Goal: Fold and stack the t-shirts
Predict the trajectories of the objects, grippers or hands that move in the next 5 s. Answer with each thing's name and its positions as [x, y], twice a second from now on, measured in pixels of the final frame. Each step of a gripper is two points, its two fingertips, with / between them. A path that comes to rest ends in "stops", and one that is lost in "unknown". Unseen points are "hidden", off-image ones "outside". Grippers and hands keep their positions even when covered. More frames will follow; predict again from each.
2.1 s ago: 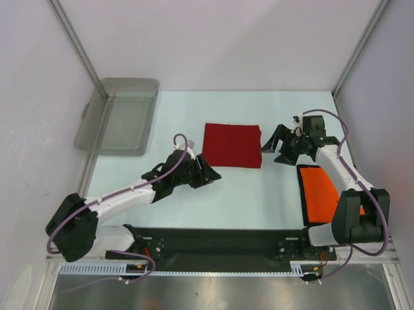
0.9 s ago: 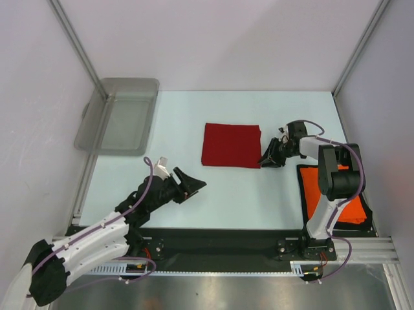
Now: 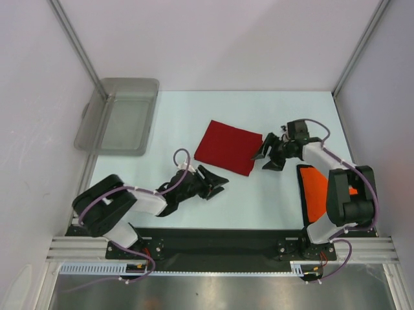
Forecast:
robot's left gripper: [223, 187]/[228, 180] [236, 185]/[241, 173] [238, 181]/[242, 169] [242, 178]/[246, 165] [244, 176]/[247, 167] [245, 173]/[245, 173] [245, 168]/[245, 168] [243, 164]/[243, 164] [242, 164]/[242, 164] [239, 168]/[239, 168] [236, 174]/[239, 168]
robot's right gripper: [253, 158]/[263, 167] [268, 156]/[280, 164] [272, 160]/[283, 169] [276, 159]/[286, 168] [275, 157]/[285, 167] [264, 157]/[275, 170] [253, 147]/[263, 160] [244, 148]/[252, 161] [245, 141]/[251, 153] [248, 142]/[252, 149] [251, 145]/[251, 145]

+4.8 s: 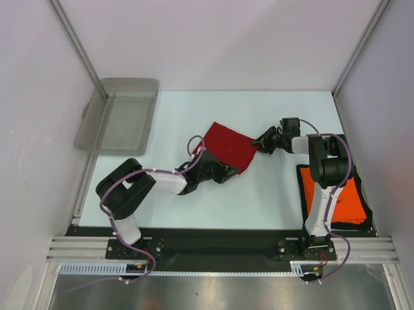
folded dark red t-shirt: [226, 148] [237, 150] [270, 154] [296, 155] [312, 152] [317, 154] [323, 162] [324, 171] [325, 179] [329, 189] [333, 195]
robot's left gripper: [238, 170]/[238, 170] [228, 184]/[234, 178] [216, 191]/[223, 190] [212, 197]/[219, 197] [209, 199]/[215, 199] [210, 201]/[215, 201] [210, 202]/[215, 202] [209, 204]/[215, 204] [209, 206]/[214, 206] stops
robot's right gripper: [250, 144]/[251, 146] [257, 137]/[257, 137] [284, 133]/[284, 133] [309, 131]/[309, 131] [327, 126]/[327, 126] [335, 129]/[335, 129] [343, 140]/[343, 140] [349, 149]/[349, 149] [347, 165]/[347, 165] [351, 183]/[351, 183] [355, 199]/[363, 218]

